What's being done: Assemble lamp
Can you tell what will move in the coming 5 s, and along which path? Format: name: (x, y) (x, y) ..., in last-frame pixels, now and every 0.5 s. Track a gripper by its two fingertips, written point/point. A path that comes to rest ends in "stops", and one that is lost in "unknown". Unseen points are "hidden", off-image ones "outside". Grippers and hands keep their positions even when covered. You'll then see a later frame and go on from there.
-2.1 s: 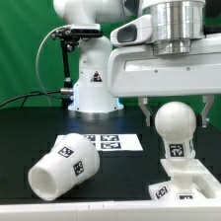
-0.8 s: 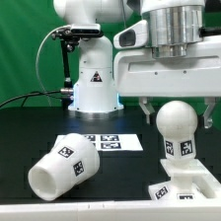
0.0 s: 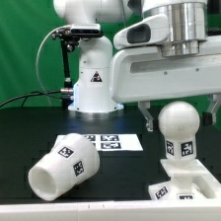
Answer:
white lamp bulb: (180, 130) (181, 130) (180, 131) (184, 131) (184, 131) stops
gripper: (157, 129)/(202, 124) (159, 130)/(197, 126) (160, 128)/(198, 129) (177, 127)/(200, 130) (169, 129)/(205, 132) (163, 128)/(211, 126) (161, 129)/(202, 126) (164, 129)/(199, 126) (160, 127)/(199, 129) (170, 127)/(195, 132) (158, 129)/(202, 130)

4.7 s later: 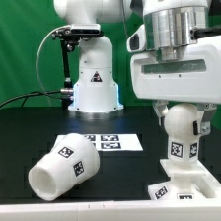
gripper: (169, 128)/(196, 132) (157, 129)/(204, 129) (159, 129)/(205, 126) (162, 129)/(202, 128) (166, 127)/(197, 131) (177, 127)/(191, 134) (168, 129)/(207, 132) (163, 131)/(209, 130) (162, 132)/(204, 127) (165, 130)/(204, 129) (164, 128)/(198, 133)

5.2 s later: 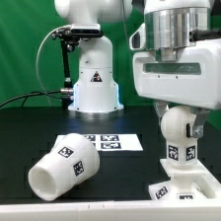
gripper: (167, 128)/(192, 134) (162, 127)/(197, 134) (155, 129)/(202, 130) (157, 131)/(203, 131) (160, 130)/(200, 132) (167, 127)/(195, 135) (177, 126)/(186, 137) (174, 128)/(203, 137) (169, 130)/(211, 135) (160, 134)/(207, 131) (161, 135)/(201, 133)

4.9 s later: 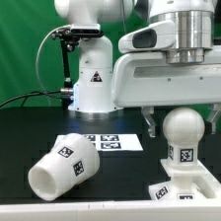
white lamp bulb: (183, 137) (183, 137) (183, 137) (180, 137) (178, 137) stops
white lamp base: (180, 184) (180, 184) (180, 184) (177, 183) (175, 183) stops
gripper: (161, 135)/(201, 133) (161, 133)/(201, 135) (170, 130)/(194, 140) (178, 129)/(185, 141) (184, 128)/(178, 139) (183, 128)/(178, 142) (176, 107)/(181, 117) (157, 104)/(170, 111) (111, 103)/(141, 105) (61, 122)/(103, 124) (45, 142)/(84, 146)

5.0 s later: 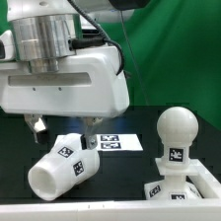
white lamp shade: (65, 166) (65, 166) (65, 166) (65, 166) (65, 166) (65, 166) (65, 166) (66, 166) (69, 165) (70, 163) (70, 162)
gripper: (45, 142)/(84, 146) (28, 153)/(64, 158) (32, 159)/(67, 165) (23, 156)/(61, 161) (36, 148)/(74, 152) (29, 163)/(72, 166) (34, 184)/(76, 189) (33, 175)/(69, 180) (32, 170)/(66, 175) (35, 174)/(66, 181) (41, 172)/(68, 181)

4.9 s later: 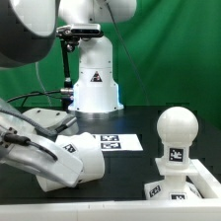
white lamp shade: (70, 162) (69, 160) (66, 158) (62, 159) (62, 159) (60, 156) (59, 155) (59, 155) (60, 155) (69, 121) (77, 125)
gripper: (41, 172)/(68, 181) (46, 174)/(61, 179) (53, 176)/(54, 177) (53, 176)/(54, 177) (48, 172)/(54, 174) (35, 168)/(58, 177) (39, 172)/(63, 182) (45, 175)/(56, 179) (50, 175)/(51, 176) (64, 131)/(66, 131) (69, 125)/(72, 125)

